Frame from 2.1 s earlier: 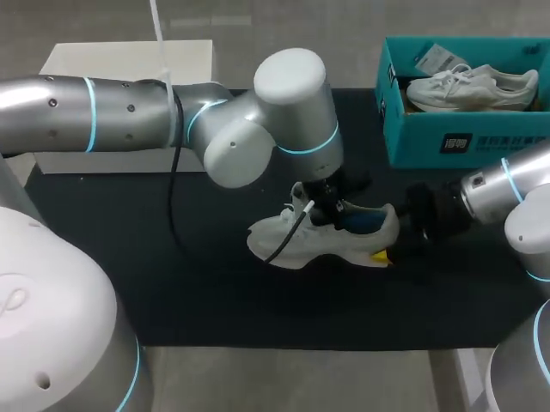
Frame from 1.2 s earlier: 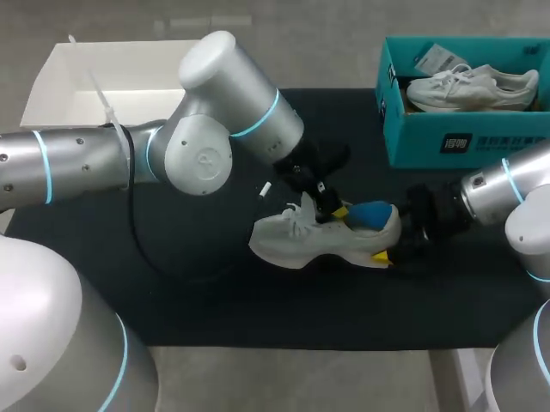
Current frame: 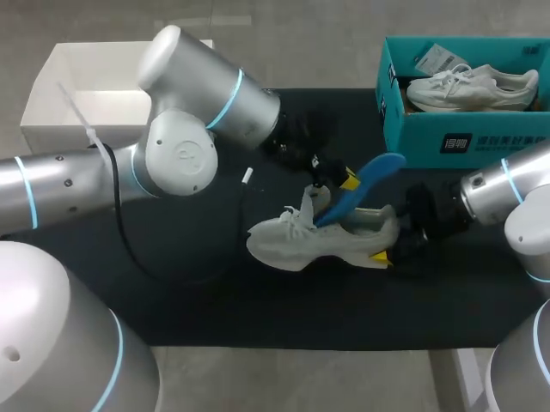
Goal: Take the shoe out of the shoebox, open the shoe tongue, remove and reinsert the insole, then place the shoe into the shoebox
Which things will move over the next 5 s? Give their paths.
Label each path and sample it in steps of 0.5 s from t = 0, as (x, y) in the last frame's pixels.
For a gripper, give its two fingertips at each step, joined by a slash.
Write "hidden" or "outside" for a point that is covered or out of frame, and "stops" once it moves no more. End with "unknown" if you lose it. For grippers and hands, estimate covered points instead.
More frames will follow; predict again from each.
blue and black insole: (348, 202) (389, 167) (388, 157) (401, 134) (393, 151) (384, 168) (374, 186) (355, 211) (348, 213) (359, 209) (361, 209)
robot's left gripper: (354, 186)/(354, 186) (391, 152)/(391, 152) (387, 141)/(387, 141) (397, 118)/(397, 118) (387, 115)/(387, 115) (371, 135)/(371, 135) (364, 161)/(364, 161) (343, 188)/(343, 188) (328, 190)/(328, 190) (344, 182)/(344, 182) (346, 182)/(346, 182)

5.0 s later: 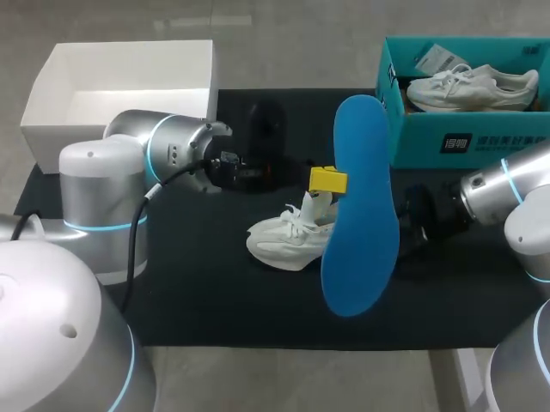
robot's right gripper: (374, 261)/(370, 231) (374, 261)/(370, 231) (374, 261)/(370, 231) (373, 261)/(370, 232) (370, 261)/(368, 228) (385, 254)/(384, 220) (399, 238)/(400, 204) (399, 236)/(403, 200) (396, 230)/(396, 195) (389, 232)/(388, 198) (389, 233)/(388, 198)

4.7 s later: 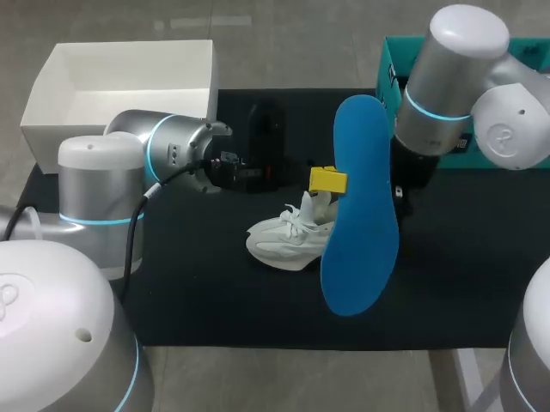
white sneaker: (323, 235) (323, 235) (323, 235) (323, 235) (323, 235) (323, 234) (319, 228) (316, 220) (323, 211) (330, 203) (329, 207)
robot's right gripper: (388, 233)/(388, 199) (389, 233)/(388, 198) (389, 233)/(388, 198) (379, 218)/(380, 184) (356, 215)/(353, 184) (344, 223)/(342, 205) (341, 214)/(341, 213) (341, 208)/(341, 207) (345, 193)/(347, 192) (340, 196)/(341, 196) (337, 205)/(339, 205)

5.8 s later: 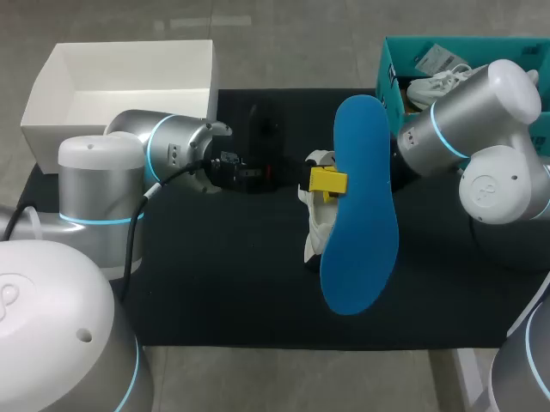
blue and black insole: (361, 209) (361, 209) (361, 209) (361, 209) (361, 209) (360, 206) (353, 191) (347, 176) (343, 166) (345, 164) (348, 162)
robot's left gripper: (347, 182)/(347, 182) (347, 182)/(347, 182) (347, 182)/(347, 182) (347, 182)/(347, 182) (347, 182)/(347, 182) (347, 182)/(347, 182) (345, 187)/(345, 187) (340, 167)/(340, 167) (334, 169)/(334, 169) (329, 165)/(329, 165) (329, 161)/(329, 161)
robot's right gripper: (325, 202)/(347, 204) (325, 198)/(356, 202) (321, 192)/(351, 197) (344, 158)/(363, 173) (376, 141)/(386, 163) (381, 122)/(392, 157) (387, 119)/(393, 156) (385, 118)/(392, 156) (380, 120)/(386, 157) (382, 122)/(387, 160) (384, 114)/(387, 152)

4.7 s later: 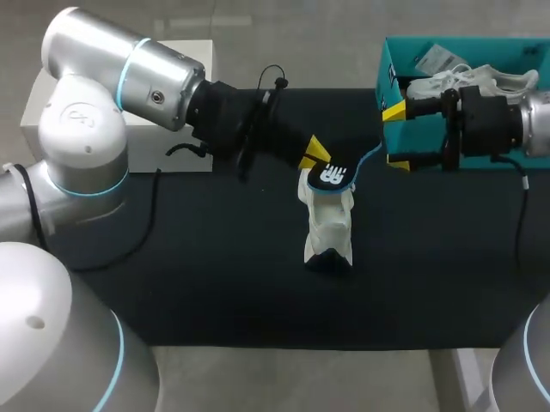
blue and black insole: (345, 163) (349, 161) (359, 159) (360, 165) (355, 175) (353, 180) (349, 185) (346, 184) (343, 183) (344, 183) (347, 183)
robot's left gripper: (328, 163)/(328, 163) (333, 165)/(333, 165) (347, 160)/(347, 160) (346, 174)/(345, 175) (336, 139)/(307, 160) (343, 130)/(295, 148) (359, 124)/(307, 135) (370, 111)/(313, 113) (379, 114)/(322, 116) (380, 112)/(322, 116) (376, 87)/(321, 104)
robot's right gripper: (382, 120)/(386, 158) (380, 114)/(385, 152) (370, 127)/(372, 144) (367, 136)/(367, 138) (362, 145)/(363, 147) (361, 149)/(361, 152) (356, 156)/(356, 159) (351, 151)/(351, 153) (349, 152)/(350, 154) (350, 152)/(350, 154) (354, 153)/(355, 155)

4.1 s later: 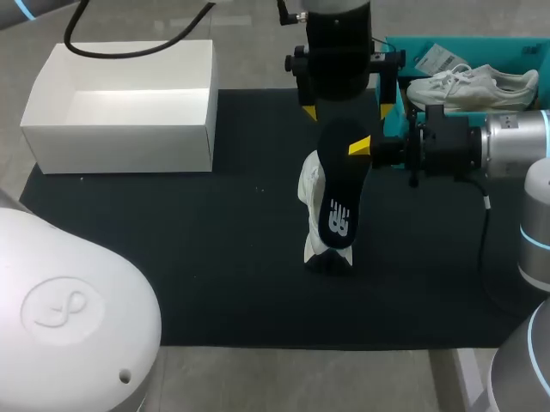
blue and black insole: (342, 183) (345, 183) (348, 184) (350, 186) (353, 179) (352, 169) (347, 171) (346, 172) (346, 173) (346, 175) (342, 182)
robot's left gripper: (378, 114)/(321, 116) (382, 111)/(324, 116) (370, 81)/(315, 101) (344, 78)/(300, 111) (326, 81)/(300, 113) (329, 115)/(312, 152) (336, 133)/(324, 163) (344, 146)/(342, 152) (345, 151)/(344, 154) (345, 150)/(345, 152) (332, 164)/(332, 166)
robot's right gripper: (349, 152)/(350, 154) (351, 153)/(351, 155) (355, 153)/(355, 156) (358, 154)/(358, 156) (361, 154)/(361, 156) (364, 140)/(364, 143) (357, 142)/(357, 144) (354, 142)/(354, 144) (353, 143)/(353, 146) (360, 141)/(359, 154) (394, 140)/(399, 171)

